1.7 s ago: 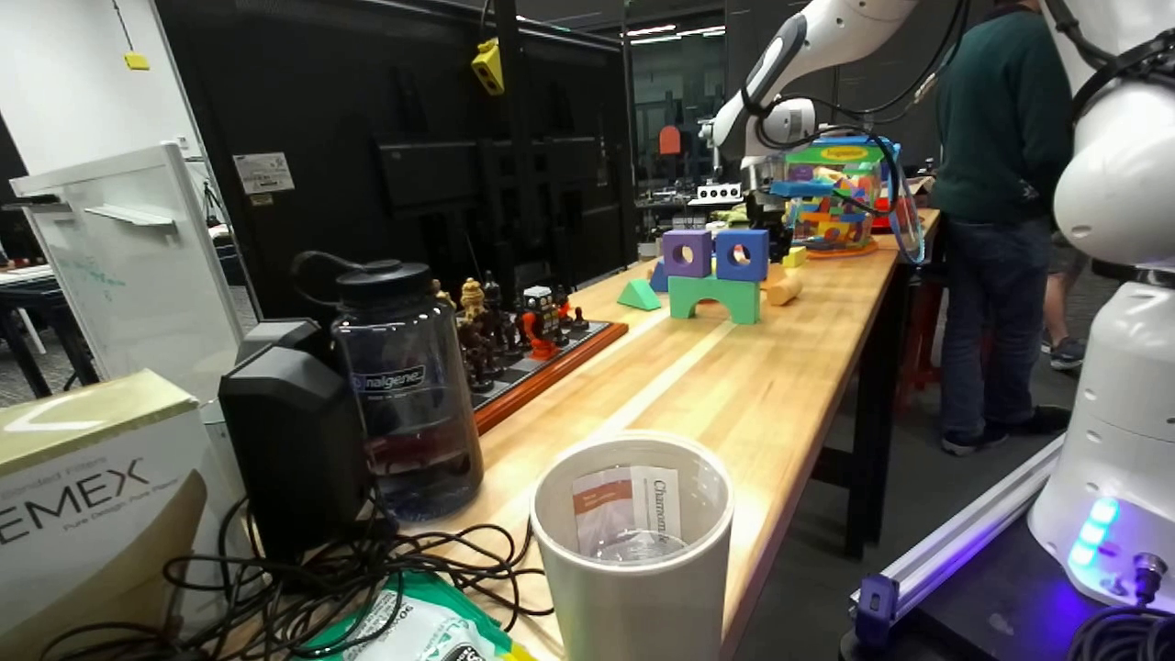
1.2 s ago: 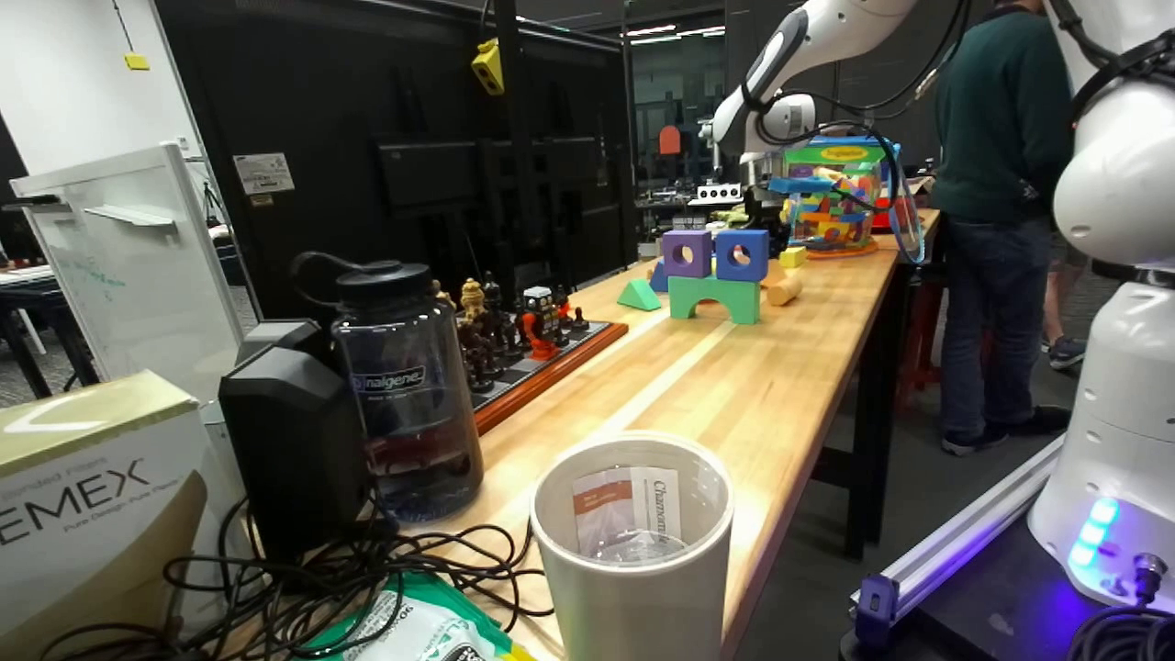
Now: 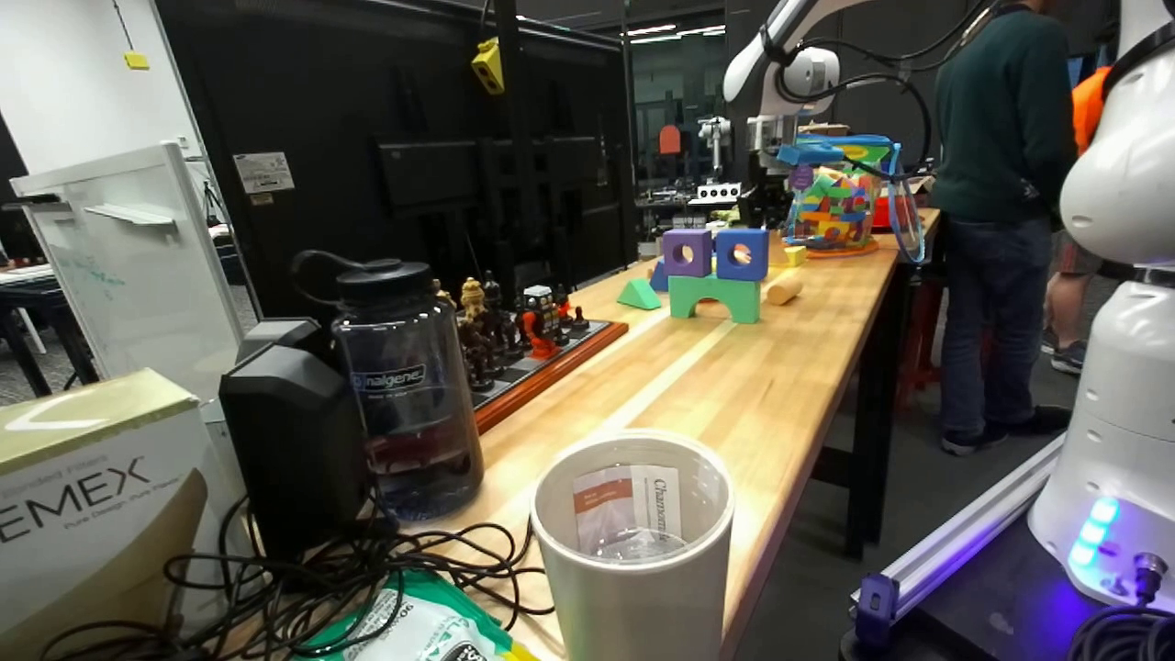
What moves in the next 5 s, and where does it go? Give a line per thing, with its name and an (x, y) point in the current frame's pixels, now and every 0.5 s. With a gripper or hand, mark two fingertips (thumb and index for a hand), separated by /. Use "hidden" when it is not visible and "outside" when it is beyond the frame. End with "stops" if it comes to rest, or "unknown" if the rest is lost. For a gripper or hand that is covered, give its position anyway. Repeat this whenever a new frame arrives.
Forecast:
orange triangular block: (771, 244) (775, 225) (779, 212) (782, 199) (785, 190) (782, 185) (776, 179) (769, 176) (762, 177) (752, 176) (741, 174)
gripper: (770, 245)/(757, 248) (775, 226)/(762, 228) (779, 209)/(766, 213) (785, 196)/(773, 199) (789, 188)/(776, 190) (785, 182)/(771, 186) (778, 175)/(764, 180) (770, 173)/(757, 180) (762, 172)/(750, 180) (754, 173)/(742, 182) (740, 169)/(728, 178)

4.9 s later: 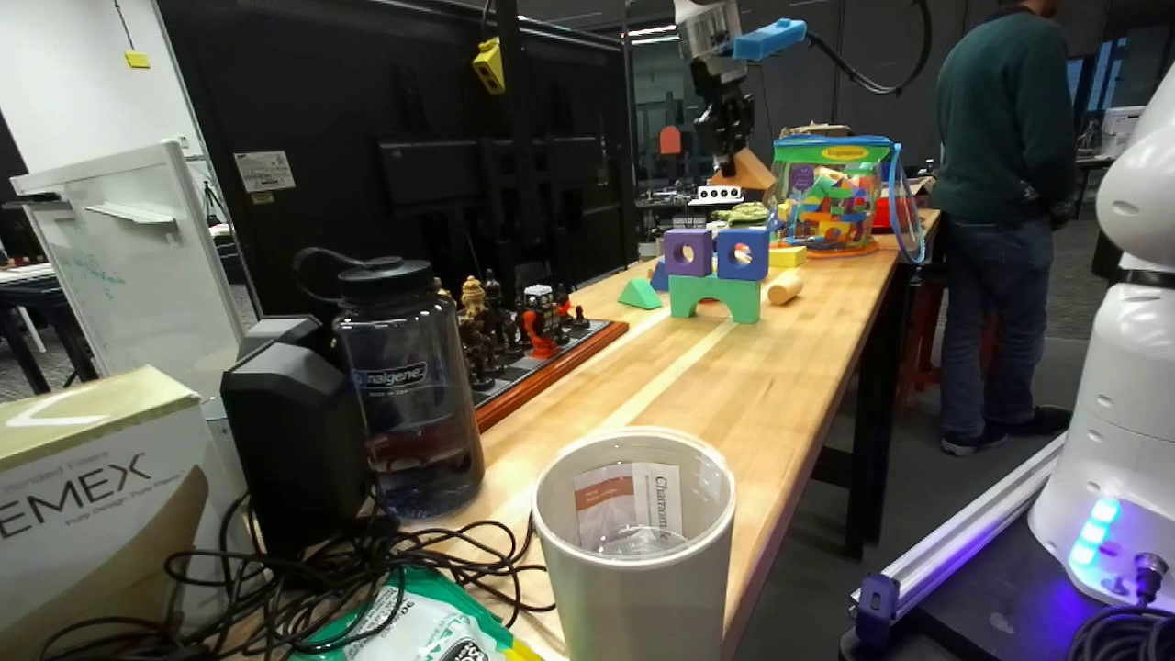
orange triangular block: (744, 173) (735, 177) (726, 181) (721, 189) (715, 197) (708, 204) (703, 211) (705, 213) stops
bystander's hand: outside outside (1028, 262)/(1032, 279) (1030, 262)/(1034, 277) (1031, 257)/(1033, 272) (1028, 239)/(1026, 255) (1030, 226)/(1029, 243) (1035, 212)/(1033, 230) (1033, 214)/(1027, 227) (1029, 209)/(1025, 224) (1035, 214)/(1038, 229)
gripper: (744, 169)/(732, 178) (730, 174)/(720, 181) (725, 179)/(717, 186) (720, 188)/(712, 194) (714, 196)/(706, 202) (708, 199)/(699, 205) (704, 211)/(695, 217) (708, 209)/(698, 215) stops

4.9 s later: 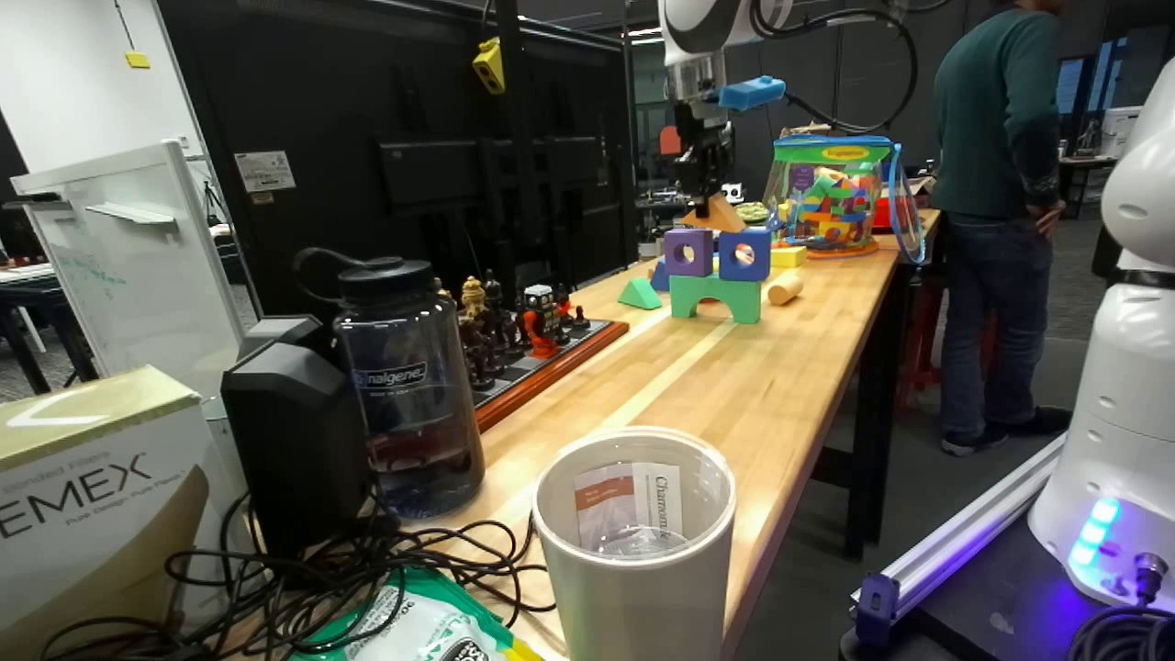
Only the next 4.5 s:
bystander's hand: (1034, 217)/(1037, 231) (1046, 199)/(1046, 212) (1058, 182)/(1054, 193) (1067, 142)/(1078, 147) (1068, 122)/(1086, 123) (1045, 164)/(1047, 169) (1027, 192)/(1023, 202) (1018, 201)/(1020, 215) (1027, 207)/(1030, 222) (1041, 213)/(1034, 224)
gripper: (716, 212)/(705, 219) (716, 212)/(705, 218) (720, 208)/(702, 219) (721, 198)/(696, 213) (717, 174)/(691, 189) (718, 164)/(690, 178) (725, 164)/(695, 177) stops

